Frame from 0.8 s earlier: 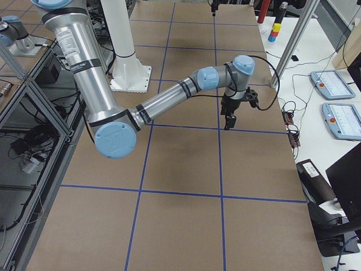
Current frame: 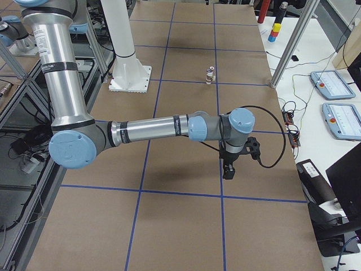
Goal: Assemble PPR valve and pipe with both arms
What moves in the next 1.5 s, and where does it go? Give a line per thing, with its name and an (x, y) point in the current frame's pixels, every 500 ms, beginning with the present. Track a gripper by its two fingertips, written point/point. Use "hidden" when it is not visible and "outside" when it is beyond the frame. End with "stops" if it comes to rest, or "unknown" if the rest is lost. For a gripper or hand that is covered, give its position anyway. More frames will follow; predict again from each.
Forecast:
robot's left gripper: outside/(207, 5) outside stops
robot's right gripper: (221, 159)/(225, 178) (217, 170)/(220, 189) (218, 166)/(220, 185) (217, 162)/(217, 181)

